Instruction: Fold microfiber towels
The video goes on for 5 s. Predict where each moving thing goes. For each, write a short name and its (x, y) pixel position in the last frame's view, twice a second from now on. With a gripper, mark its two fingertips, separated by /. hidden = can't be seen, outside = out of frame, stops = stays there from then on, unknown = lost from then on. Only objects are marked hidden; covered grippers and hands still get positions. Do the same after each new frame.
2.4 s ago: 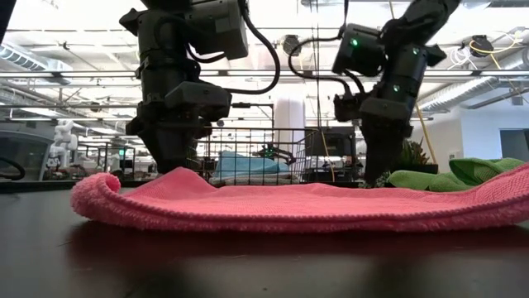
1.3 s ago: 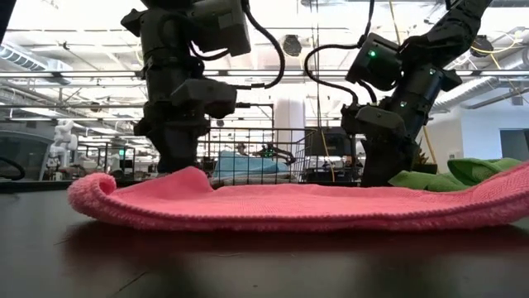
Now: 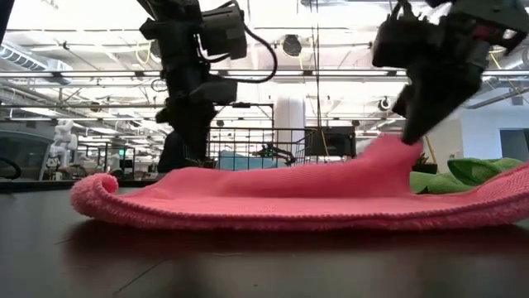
pink microfiber towel: (304, 197) (305, 200) (309, 203) (307, 202) (302, 200) (304, 208) stops
left gripper: (200, 162)/(204, 161) (210, 158)/(216, 155) (218, 162)/(226, 158) (217, 177)/(229, 174) (196, 159)/(206, 157) (189, 170)/(196, 168) (175, 185)/(181, 183) (147, 161)/(159, 156) (131, 177)/(154, 170) (146, 184)/(165, 174) (148, 197)/(167, 186)
right gripper: (405, 143)/(411, 143) (420, 160)/(426, 161) (440, 185)/(446, 187) (430, 195)/(436, 198) (430, 195)/(436, 198) (428, 195)/(433, 198) stops

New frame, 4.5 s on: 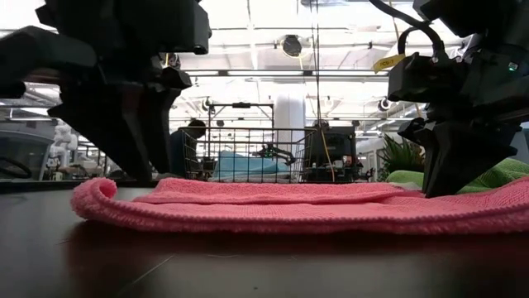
pink microfiber towel: (302, 208) (303, 208) (304, 208) (305, 206) (309, 200) (312, 190) (308, 178) (306, 180) (296, 199) (294, 204) (300, 205)
left gripper: (146, 184)/(165, 174) (148, 197)/(167, 186) (147, 204)/(164, 195) (157, 190)/(165, 186) (168, 160)/(175, 158) (157, 135)/(164, 132) (121, 123)/(130, 119) (70, 151)/(84, 146) (110, 146)/(121, 141) (203, 152)/(211, 148) (180, 193)/(187, 189)
right gripper: (424, 195)/(430, 198) (424, 195)/(430, 198) (424, 195)/(430, 198) (423, 192)/(429, 195) (415, 169)/(422, 172) (400, 121)/(407, 123) (474, 107)/(483, 110) (522, 103)/(524, 109) (523, 135)/(527, 140) (440, 156)/(449, 159) (439, 190)/(447, 192)

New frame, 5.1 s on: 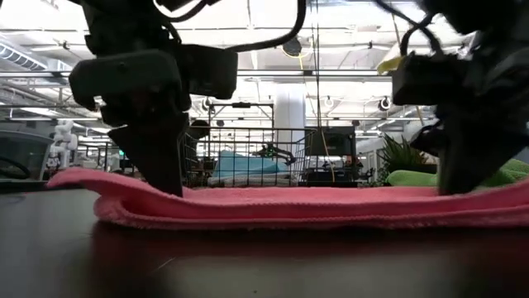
pink microfiber towel: (302, 205) (303, 198) (292, 196) (288, 195) (288, 195) (288, 195) (288, 195) (288, 195) (288, 195) (310, 195) (346, 190)
left gripper: (175, 201)/(182, 198) (193, 198)/(198, 195) (190, 181)/(196, 178) (189, 159)/(194, 156) (183, 160)/(188, 158) (183, 163)/(188, 160) stops
right gripper: (439, 197)/(446, 199) (389, 193)/(397, 195) (382, 179)/(388, 181) (379, 162)/(384, 164) (377, 167)/(383, 168) (381, 172)/(387, 174) (383, 176)/(392, 179) (375, 180)/(394, 182) (368, 185)/(397, 186) (383, 188)/(404, 187) (395, 172)/(404, 172)

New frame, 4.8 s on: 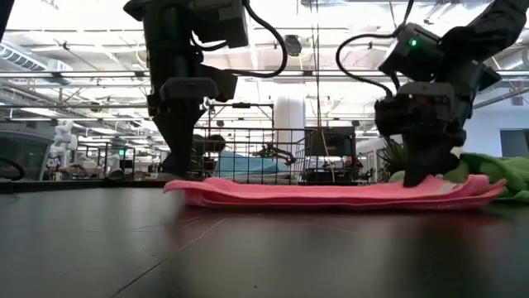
pink microfiber towel: (339, 195) (355, 184) (322, 172) (294, 178) (265, 183) (242, 187) (241, 188) (240, 189) (238, 189) (230, 189) (226, 189)
left gripper: (183, 165)/(188, 162) (191, 166)/(196, 164) (180, 166)/(185, 164) (170, 153)/(175, 151) (160, 140)/(164, 138) (152, 133)/(158, 132) (159, 151)/(165, 149) (165, 168)/(172, 167) (170, 178)/(178, 176) (175, 159)/(181, 156) (178, 150)/(183, 148)
right gripper: (406, 186)/(416, 186) (378, 151)/(387, 151) (308, 127)/(317, 127) (267, 117)/(276, 126) (226, 107)/(235, 125) (200, 105)/(209, 128) (235, 135)/(244, 150) (270, 165)/(279, 173) (296, 181)/(305, 183) (285, 144)/(293, 145) (282, 139)/(292, 144)

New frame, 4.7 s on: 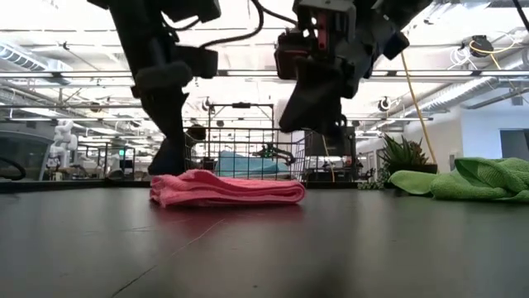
pink microfiber towel: (226, 189) (226, 189) (226, 189) (226, 189) (226, 189) (226, 189) (224, 189) (224, 189) (220, 189) (215, 189) (209, 189)
left gripper: (177, 151)/(182, 148) (178, 150)/(183, 148) (180, 150)/(185, 147) (181, 149)/(186, 147) (176, 165)/(185, 161) (170, 181)/(184, 176) (162, 188)/(179, 180) (157, 191)/(177, 183) (154, 190)/(175, 182) (153, 187)/(173, 180) (152, 184)/(171, 178)
right gripper: (280, 129)/(288, 130) (283, 146)/(295, 153) (286, 162)/(301, 177) (289, 179)/(307, 200) (283, 176)/(300, 195) (277, 173)/(292, 190) (273, 171)/(292, 190) (271, 169)/(289, 188) (265, 168)/(284, 186) (258, 166)/(279, 184) (252, 165)/(274, 182)

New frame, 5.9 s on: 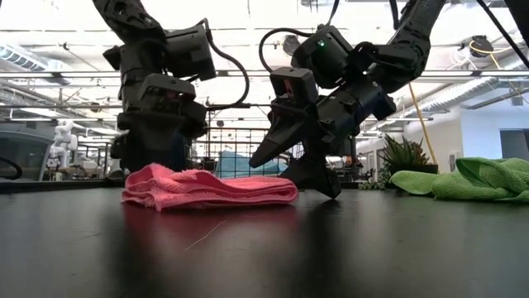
pink microfiber towel: (208, 189) (208, 190) (207, 190) (207, 187) (215, 162) (240, 102) (242, 99) (244, 112) (247, 137) (251, 154) (255, 156)
left gripper: (142, 187)/(164, 175) (136, 189)/(156, 171) (138, 189)/(155, 175) (147, 183)/(156, 177) (179, 152)/(186, 147) (223, 86)/(228, 85) (226, 76)/(231, 74) (225, 93)/(230, 91) (228, 118)/(233, 116) (227, 137)/(232, 135) (240, 140)/(246, 138)
right gripper: (250, 165)/(273, 182) (252, 168)/(273, 182) (255, 178)/(269, 184) (252, 173)/(260, 177) (234, 129)/(241, 132) (243, 64)/(249, 68) (253, 78)/(257, 81) (258, 95)/(262, 97) (263, 122)/(267, 124) (274, 143)/(279, 145) (274, 143)/(279, 145)

